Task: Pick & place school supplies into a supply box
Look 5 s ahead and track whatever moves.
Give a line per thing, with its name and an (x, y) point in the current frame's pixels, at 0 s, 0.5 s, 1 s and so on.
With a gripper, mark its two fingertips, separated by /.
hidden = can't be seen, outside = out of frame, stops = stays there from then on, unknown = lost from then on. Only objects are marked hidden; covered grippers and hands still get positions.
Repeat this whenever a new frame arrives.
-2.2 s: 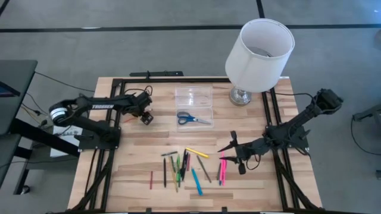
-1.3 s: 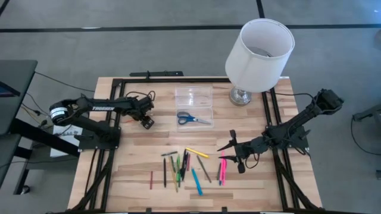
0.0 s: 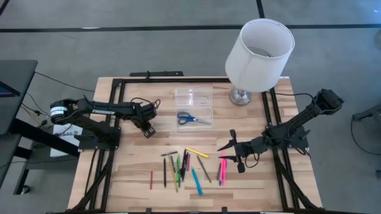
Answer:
orange pencil: (145, 124) (146, 126) (147, 128) (148, 130) (148, 130) (149, 130) (149, 131) (149, 131) (149, 129) (145, 114) (141, 108)
robot's left gripper: (150, 127)/(150, 128) (157, 124)/(158, 125) (151, 126)/(153, 129) (148, 128)/(150, 131) (148, 130)/(149, 132) (148, 133)/(149, 135) (148, 136)/(149, 136) (149, 137)/(149, 137) (153, 134)/(153, 134) (149, 110)/(151, 114) (143, 97)/(149, 103)

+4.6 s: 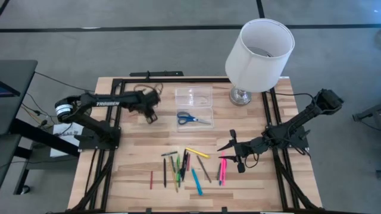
orange pencil: (144, 111) (141, 107) (141, 107) (142, 109) (144, 111) (146, 115) (148, 121) (151, 131) (154, 136) (158, 142) (159, 143)
robot's left gripper: (148, 105)/(151, 110) (142, 99)/(148, 105) (142, 104)/(148, 109) (144, 110)/(149, 115) (147, 111)/(151, 117) (149, 114)/(151, 119) (151, 124)/(152, 127) (154, 132)/(154, 132) (159, 139)/(159, 139) (167, 148)/(167, 148) (164, 146)/(164, 146)
robot's right gripper: (218, 157)/(217, 151) (218, 155)/(217, 149) (217, 152)/(216, 147) (217, 152)/(216, 147) (217, 152)/(216, 147) (217, 152)/(216, 147) (217, 152)/(216, 147) (217, 152)/(216, 147) (214, 149)/(214, 144) (206, 151)/(206, 146) (205, 152)/(204, 147)

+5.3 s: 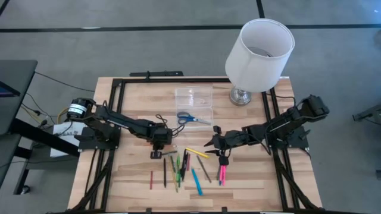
robot's left gripper: (163, 144)/(163, 146) (158, 143)/(158, 146) (156, 144)/(156, 148) (156, 146)/(156, 148) (157, 146)/(157, 147) (159, 145)/(159, 145) (161, 145)/(161, 145) (159, 148)/(159, 148) (159, 147)/(160, 150) stops

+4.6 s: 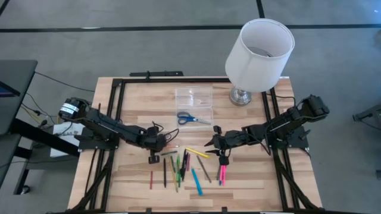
robot's left gripper: (160, 147)/(160, 147) (161, 145)/(161, 145) (163, 144)/(163, 144) (162, 144)/(162, 146) (160, 145)/(160, 145) (163, 147)/(163, 147) (166, 148)/(166, 148) stops
robot's right gripper: (205, 152)/(204, 147) (205, 152)/(204, 147) (205, 152)/(204, 147) (199, 156)/(198, 150) (181, 151)/(180, 146) (181, 151)/(180, 146) (183, 151)/(182, 146) (181, 150)/(181, 145) (180, 152)/(180, 147) (184, 150)/(184, 147) (186, 147)/(186, 147)

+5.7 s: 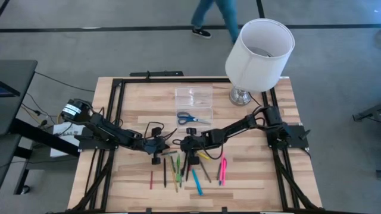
robot's left gripper: (169, 147)/(169, 147) (172, 146)/(172, 146) (170, 145)/(170, 145) (169, 144)/(169, 144) (164, 145)/(164, 145) (165, 143)/(165, 143) stops

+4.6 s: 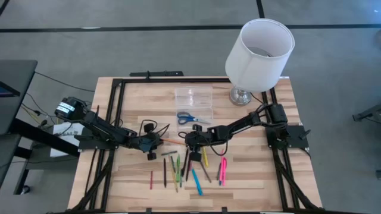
robot's right gripper: (187, 146)/(187, 143) (186, 146)/(186, 145) (187, 146)/(187, 145) (187, 146)/(187, 146) (187, 146)/(187, 146) (187, 146)/(187, 146) (187, 145)/(187, 145) (188, 146)/(188, 146) (192, 147)/(191, 143) (193, 142)/(193, 138) (194, 138)/(194, 134)

